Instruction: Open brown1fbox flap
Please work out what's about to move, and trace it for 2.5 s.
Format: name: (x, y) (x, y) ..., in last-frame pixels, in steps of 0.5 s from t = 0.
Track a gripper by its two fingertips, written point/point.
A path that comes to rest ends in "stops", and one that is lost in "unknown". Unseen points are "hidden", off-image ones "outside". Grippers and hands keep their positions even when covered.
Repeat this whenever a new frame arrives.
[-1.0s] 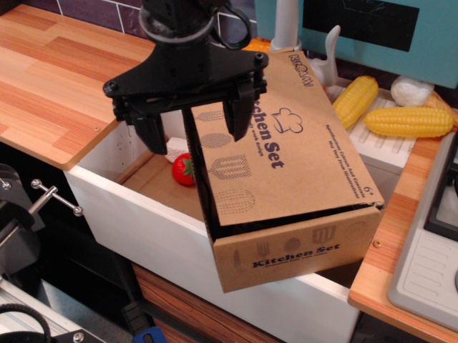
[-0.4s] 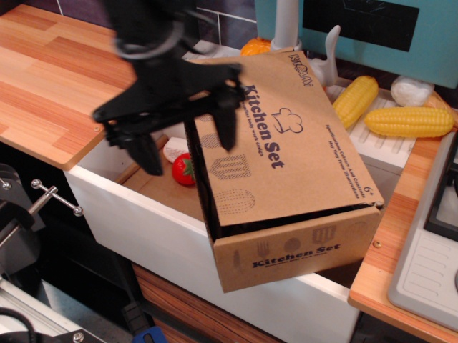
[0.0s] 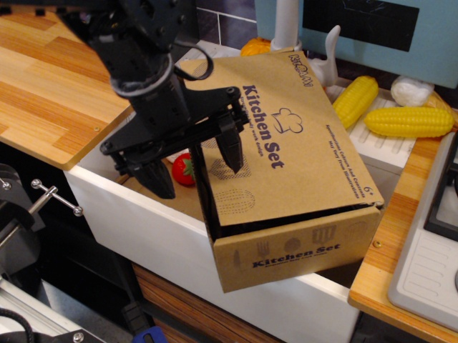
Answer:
brown cardboard box flap: (270, 135) (270, 135) (270, 138) (273, 127) (306, 120) (338, 116)
black robot gripper: (170, 198)/(237, 172) (192, 203)/(259, 177) (211, 209)/(277, 182) (213, 185)/(285, 162) (258, 132)/(333, 106) (303, 83)/(379, 54)

